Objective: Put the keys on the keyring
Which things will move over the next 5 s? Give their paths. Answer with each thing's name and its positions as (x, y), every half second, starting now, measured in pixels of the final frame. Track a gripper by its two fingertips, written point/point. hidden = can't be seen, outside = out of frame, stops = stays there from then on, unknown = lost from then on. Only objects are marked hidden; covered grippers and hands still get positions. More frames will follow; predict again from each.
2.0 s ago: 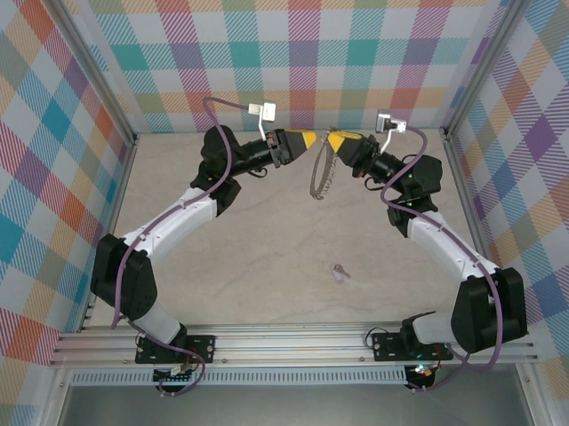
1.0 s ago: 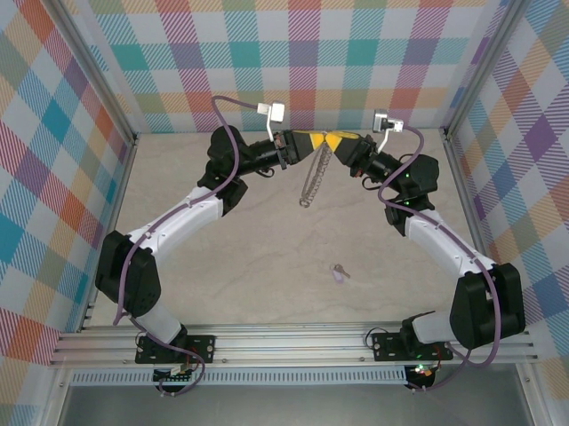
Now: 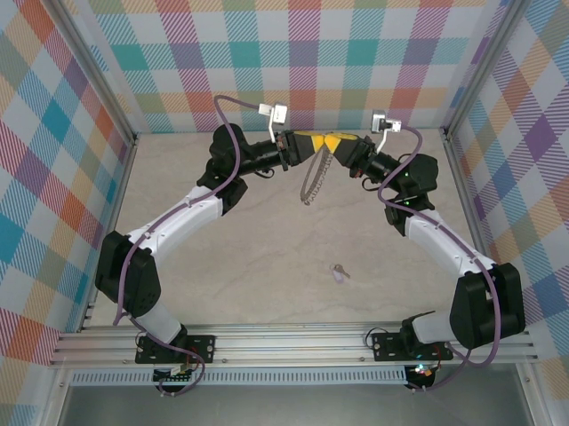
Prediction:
large metal keyring holder: (316, 172) (315, 175) (315, 178) (315, 180) (316, 180) (302, 188) (292, 196) (291, 200) (289, 201) stops
robot's left gripper: (323, 139)/(324, 140) (323, 146)/(323, 146) (313, 156)/(313, 156) (314, 154)/(314, 155) (314, 155)/(314, 155) (303, 161)/(304, 161) (288, 175)/(289, 175) (286, 176)/(286, 176) stops
robot's right gripper: (327, 138)/(327, 138) (334, 138)/(338, 135) (355, 172)/(367, 178) (352, 207)/(367, 217) (353, 216)/(369, 225) (346, 241)/(359, 249) (336, 255)/(351, 261) (331, 257)/(344, 262) (327, 261)/(340, 265) (326, 259)/(337, 262) (324, 249)/(337, 253)

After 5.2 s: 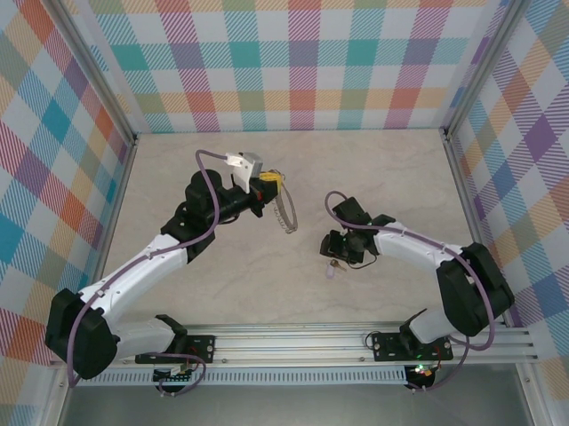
robot's right gripper: (325, 252)/(337, 256) (324, 258)/(335, 261) (324, 260)/(331, 261) (325, 259)/(336, 262) (324, 264)/(333, 266) (327, 264)/(329, 264) (327, 258)/(328, 258) (322, 257)/(333, 258) (326, 264)/(337, 265) stops

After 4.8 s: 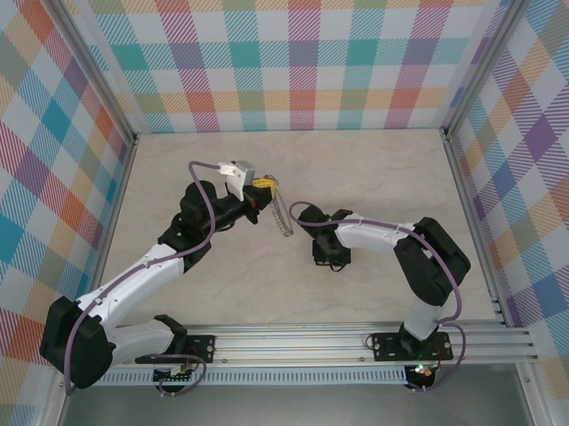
large metal keyring holder: (280, 207) (281, 208) (282, 207) (288, 202) (295, 200) (302, 203) (305, 205) (307, 207) (308, 206) stops
key with purple tag: hidden hidden hidden (335, 197) (332, 191) (328, 186) (323, 185) (317, 184) stops
robot's left gripper: (273, 183)/(273, 183) (273, 183)/(273, 183) (274, 184)/(274, 184) (283, 178)/(283, 178) (296, 176)/(296, 176) (304, 178)/(304, 179) (308, 178)/(308, 178) stops
robot's right gripper: (327, 261)/(333, 261) (331, 260)/(331, 260) (329, 232)/(329, 232) (338, 194)/(338, 194) (337, 179)/(337, 179) (332, 180)/(332, 179) (323, 181)/(323, 181) (319, 177)/(319, 176) (316, 176)/(317, 176) (316, 175)/(317, 175) (318, 179)/(318, 179)

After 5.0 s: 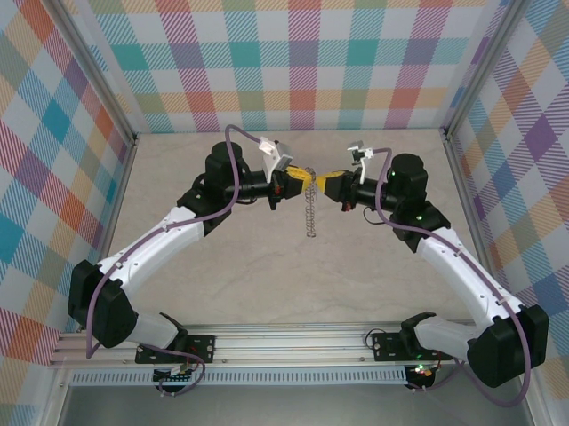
large metal keyring holder: (310, 202) (310, 203) (308, 203) (309, 189) (317, 187) (319, 184) (319, 181) (319, 182) (316, 181) (312, 180) (309, 180)
key with purple tag: (315, 187) (316, 187) (314, 189) (312, 175) (319, 171) (323, 169) (325, 167) (325, 167) (322, 168) (320, 168) (317, 169)
robot's left gripper: (311, 179)/(311, 179) (311, 179)/(311, 179) (311, 178)/(311, 178) (311, 164)/(311, 164) (315, 160)/(315, 160) (319, 155)/(319, 155) (320, 152)/(320, 152) (320, 152)/(320, 152) (320, 151)/(320, 151) (310, 146)/(314, 150) (289, 131)/(295, 139)
robot's right gripper: (318, 180)/(318, 179) (320, 180)/(321, 180) (316, 185)/(316, 185) (334, 177)/(338, 173) (335, 158)/(337, 156) (329, 157)/(330, 154) (328, 157)/(328, 155) (327, 156)/(327, 155) (324, 157)/(324, 157) (321, 158)/(322, 158) (314, 158)/(314, 157)

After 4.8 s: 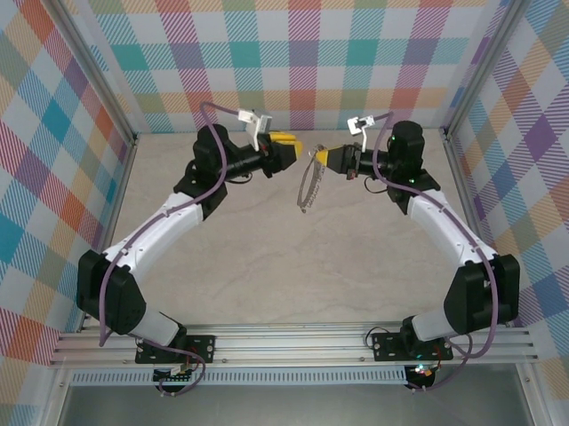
key with purple tag: (318, 169) (314, 170) (311, 171) (312, 172) (312, 173) (312, 173) (316, 171) (319, 168) (323, 162) stops
robot's left gripper: (294, 138)/(300, 144) (295, 136)/(299, 143) (301, 146)/(303, 151) (304, 148)/(305, 152) (305, 150)/(306, 152) (307, 155)/(307, 156) (312, 157)/(312, 157) (315, 157)/(315, 157) (317, 147)/(317, 147) stops
robot's right gripper: (317, 156)/(317, 156) (312, 161)/(312, 161) (311, 161)/(311, 161) (311, 161)/(311, 161) (311, 161)/(311, 161) (311, 161)/(311, 161) (314, 160)/(314, 158) (338, 165)/(342, 161) (328, 168)/(334, 164) (319, 162)/(324, 159) (319, 164)/(319, 163)

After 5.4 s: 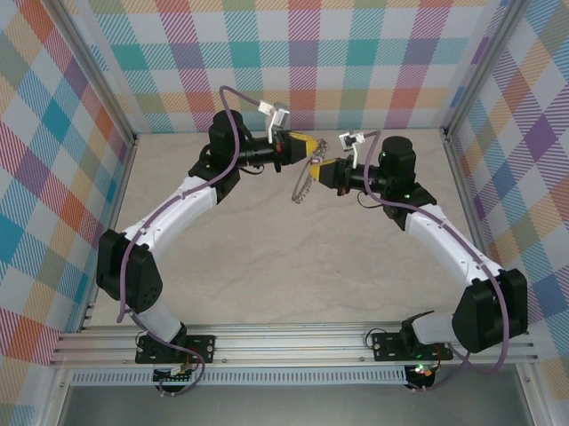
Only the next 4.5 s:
large metal keyring holder: (309, 172) (305, 170) (312, 178) (317, 170) (313, 169) (311, 176) (311, 180) (310, 183) (310, 185) (314, 181)
robot's left gripper: (316, 144)/(316, 144) (315, 143)/(315, 143) (314, 139)/(314, 139) (314, 138)/(314, 138) (314, 139)/(314, 139) (315, 139)/(315, 139) (314, 142)/(314, 142) (311, 143)/(314, 146) (304, 153)/(308, 155) (295, 153)/(300, 156)
robot's right gripper: (310, 170)/(311, 169) (310, 176)/(316, 170) (328, 157)/(334, 153) (323, 144)/(327, 142) (321, 139)/(322, 137) (319, 141)/(319, 140) (318, 144)/(318, 144) (319, 154)/(319, 154) stops

